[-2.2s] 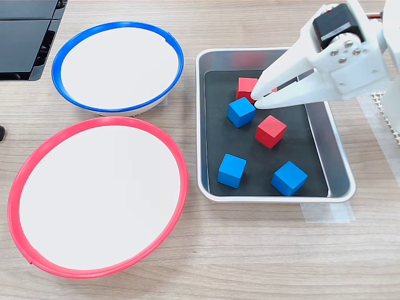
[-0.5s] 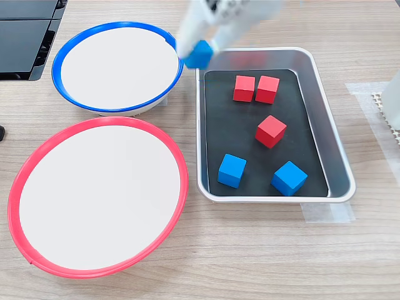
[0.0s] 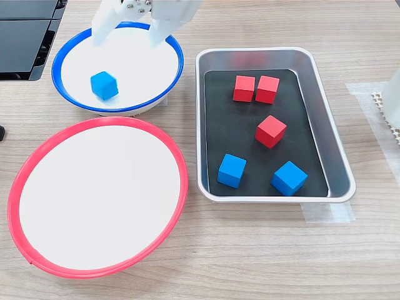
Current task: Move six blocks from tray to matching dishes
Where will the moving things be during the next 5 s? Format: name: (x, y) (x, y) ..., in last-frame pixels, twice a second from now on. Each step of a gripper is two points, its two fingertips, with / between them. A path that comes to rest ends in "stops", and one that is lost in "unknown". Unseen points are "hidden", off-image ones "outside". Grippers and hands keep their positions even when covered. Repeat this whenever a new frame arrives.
blue block: (104, 86) (114, 81) (114, 81) (114, 81) hidden hidden (114, 81) (114, 81) (114, 81) (112, 81) (109, 81)
blue block: (232, 171) (232, 171) (232, 171) (232, 171) (232, 171) (232, 171) (233, 167) (236, 159) (184, 107) (140, 75) (133, 85)
red block: (244, 89) (244, 89) (244, 89) (233, 97) (139, 181) (92, 209) (84, 204) stops
gripper: (139, 57)/(112, 53) (248, 57)/(242, 62) (252, 80)/(245, 96) (245, 88)/(245, 90) (138, 169)/(127, 174) (220, 100)/(220, 100) (249, 141)/(238, 158) (243, 154)/(238, 161) (175, 31)/(173, 31) (155, 50)/(140, 50) (288, 69)/(279, 71)

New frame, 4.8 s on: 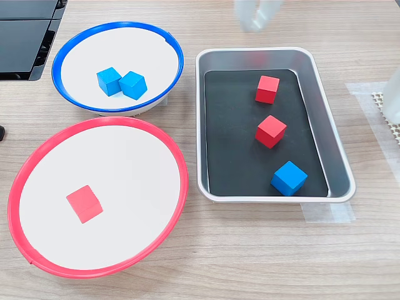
red block: (84, 204) (84, 204) (84, 204) (84, 204) (81, 205) (81, 206) (81, 206) (81, 206) (79, 205) stops
red block: (267, 89) (267, 89) (270, 90) (189, 72) (122, 182) (110, 211) (110, 211) (110, 211) (108, 209) (106, 208) (104, 206)
red block: (271, 131) (271, 131) (271, 131) (271, 131) (271, 131) (271, 131) (271, 131) (271, 131) (225, 152) (179, 173) (133, 194)
gripper: (257, 38)/(257, 38) (276, 78)/(260, 77) (285, 91)/(265, 88) (223, 71)/(221, 70) (143, 177)/(105, 180) (280, 101)/(280, 101) (292, 120)/(276, 134) (278, 126)/(267, 139) (172, 122)/(169, 123) (165, 167)/(150, 174) (297, 128)/(289, 138)

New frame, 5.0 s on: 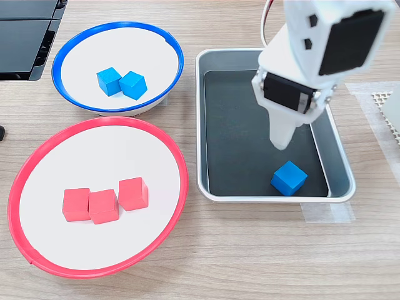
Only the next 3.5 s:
blue block: (289, 179) (293, 158) (297, 137) (258, 115) (191, 93) (124, 71) stops
gripper: (297, 128)/(289, 138) (304, 148)/(289, 169) (311, 149)/(310, 151) (165, 41)/(163, 41) (114, 8)/(103, 1) (209, 55)/(209, 55) (246, 95)/(246, 95) (246, 92)/(246, 92)

